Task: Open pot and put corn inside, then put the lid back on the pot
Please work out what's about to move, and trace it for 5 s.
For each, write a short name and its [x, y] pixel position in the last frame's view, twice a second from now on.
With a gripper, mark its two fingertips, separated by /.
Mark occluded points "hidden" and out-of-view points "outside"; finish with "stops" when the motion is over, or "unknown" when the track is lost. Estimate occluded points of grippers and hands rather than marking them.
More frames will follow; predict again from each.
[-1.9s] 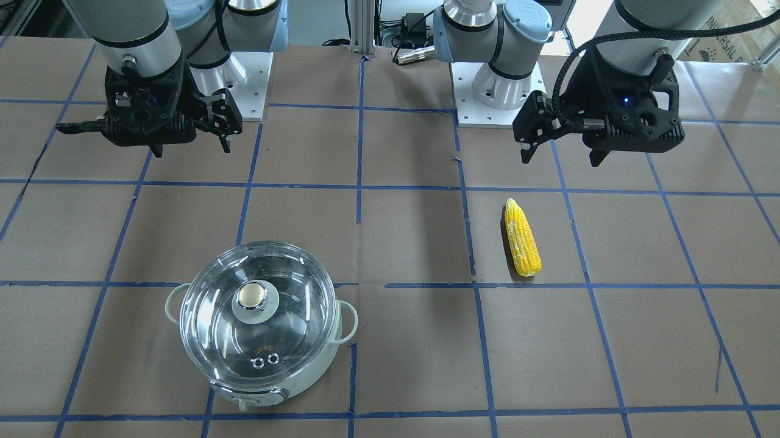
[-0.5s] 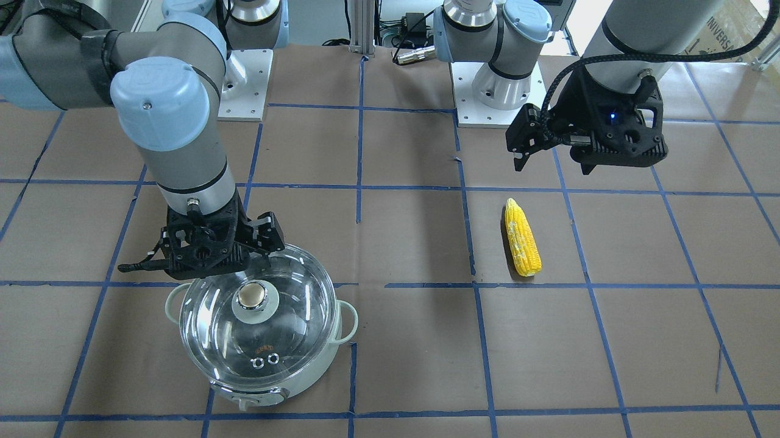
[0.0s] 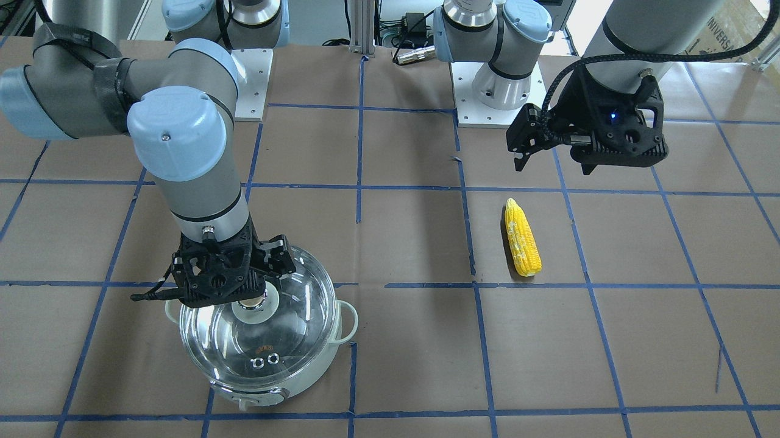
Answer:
glass pot lid with knob: [258, 313] [258, 313] [253, 300] [247, 285] [224, 245] [192, 197] [187, 192] [182, 187] stops
yellow corn cob: [523, 238] [523, 238] [523, 238] [523, 238] [523, 238] [523, 238] [522, 238] [521, 238] [507, 237] [472, 243] [396, 274]
robot's left gripper: [581, 170]/[520, 167] [582, 172]/[520, 168] [582, 172]/[520, 169] [583, 172]/[521, 168] [586, 186]/[528, 181] [570, 221]/[521, 217] [550, 238]/[508, 236] [541, 245]/[503, 243] [529, 246]/[511, 245] [478, 243]/[466, 243] [385, 247]/[373, 246]
robot's right gripper: [280, 287]/[221, 298] [284, 290]/[232, 300] [277, 293]/[243, 300] [271, 283]/[239, 289] [241, 210]/[206, 216] [198, 172]/[164, 174] [194, 166]/[160, 168] stops

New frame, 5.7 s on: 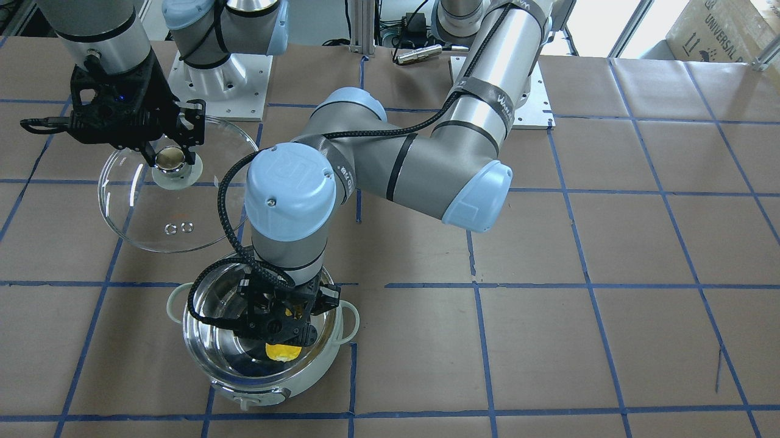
glass pot lid with knob: [180, 185] [180, 185] [187, 192] [197, 203] [207, 214] [233, 273] [245, 291] [252, 298] [258, 304] stops
yellow corn cob: [284, 320] [283, 326] [276, 327] [266, 326] [256, 324] stops
robot's left gripper: [298, 317]/[285, 315] [299, 330]/[276, 328] [337, 333]/[279, 325] [426, 311]/[366, 299] [544, 232]/[485, 227] [576, 180]/[517, 180] [570, 173]/[511, 173] stops
robot's right gripper: [195, 164]/[161, 166] [195, 164]/[161, 166] [195, 164]/[161, 166] [198, 170]/[164, 172] [234, 210]/[199, 216] [250, 260]/[217, 266] [260, 285]/[227, 292] [270, 287]/[238, 295] [272, 289]/[241, 297] [272, 292]/[240, 300] [275, 295]/[233, 304]

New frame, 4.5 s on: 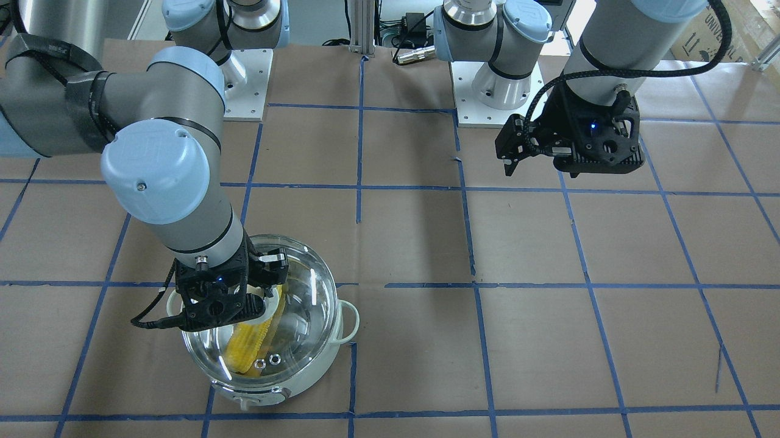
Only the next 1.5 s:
robot's right gripper: [272, 293]/[240, 300] [276, 295]/[233, 304] [272, 270]/[211, 282] [227, 184]/[165, 189]

